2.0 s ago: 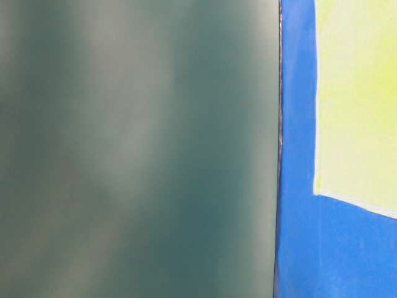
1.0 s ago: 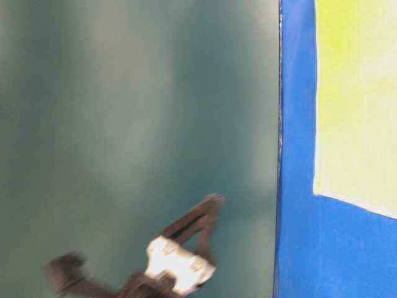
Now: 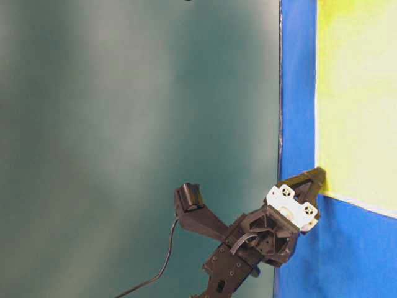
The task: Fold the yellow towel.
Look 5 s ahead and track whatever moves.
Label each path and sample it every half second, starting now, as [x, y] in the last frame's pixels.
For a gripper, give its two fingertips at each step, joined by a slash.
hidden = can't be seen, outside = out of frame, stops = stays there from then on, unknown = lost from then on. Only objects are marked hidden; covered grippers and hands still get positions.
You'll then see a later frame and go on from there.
yellow towel: [357, 103] [357, 103] [351, 104] [353, 102] [372, 112] [380, 112] [381, 112] [381, 112] [381, 112] [382, 110] [382, 107]
left gripper: [319, 168]/[324, 171] [318, 172]/[323, 175] [296, 170]/[302, 173] [310, 179]/[316, 184] [373, 196]/[380, 201] [393, 204]/[396, 210] [394, 200]/[396, 221] [324, 181]/[348, 182] [362, 178]/[388, 178] [374, 178]/[394, 176] [384, 177]/[393, 180]

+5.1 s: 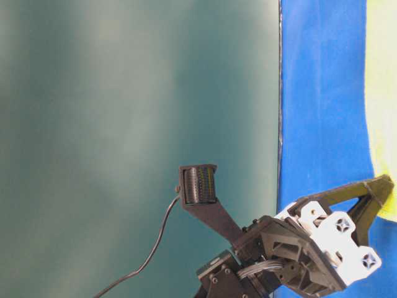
yellow towel: [382, 107] [340, 110] [313, 96] [304, 77] [292, 17] [280, 10] hidden [347, 21] [346, 60] [353, 86] [358, 87]
left gripper: [386, 176]/[392, 181] [294, 176]/[299, 180] [243, 140]/[250, 145] [230, 89]/[238, 94] outside outside outside outside [381, 0]/[392, 2] outside [240, 129]/[251, 135]
right gripper: outside outside outside outside outside outside outside [267, 83]/[265, 86] [276, 102]/[274, 105] [271, 108]/[268, 112] [217, 78]/[214, 82]

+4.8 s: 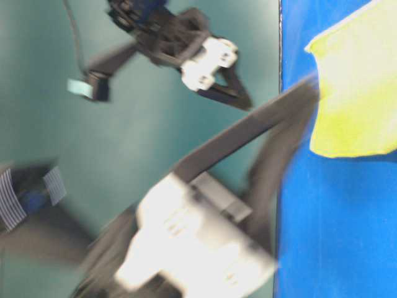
yellow towel: [358, 87] [358, 87] [358, 87] [358, 87] [358, 87] [358, 86] [357, 86] [349, 85] [339, 84] [332, 84] [354, 81]
left gripper: [309, 79]/[318, 88] [148, 196]/[162, 197] [174, 216]/[184, 219] [186, 190]/[195, 194] [255, 151]/[263, 154] [316, 131]/[322, 134] [325, 132]/[330, 134] [306, 129]/[311, 132] [290, 128]/[296, 131] [280, 128]/[286, 132] [337, 130]/[344, 130]
right gripper: [251, 104]/[248, 109] [172, 42]/[169, 47] [188, 5]/[184, 7] [212, 9]/[209, 12] [270, 34]/[266, 38] [316, 56]/[313, 60] [326, 59]/[323, 64] [306, 51]/[303, 55] [286, 41]/[283, 46] [273, 33]/[269, 38] [324, 16]/[319, 21]

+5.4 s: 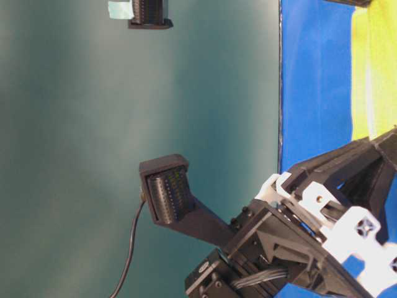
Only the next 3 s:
left gripper: [390, 130]/[396, 129] [365, 133]/[396, 132] [343, 142]/[379, 154] [191, 234]/[203, 265] outside outside outside
right gripper: [371, 2]/[365, 6] [374, 3]/[366, 11] [331, 0]/[324, 1] outside outside outside outside

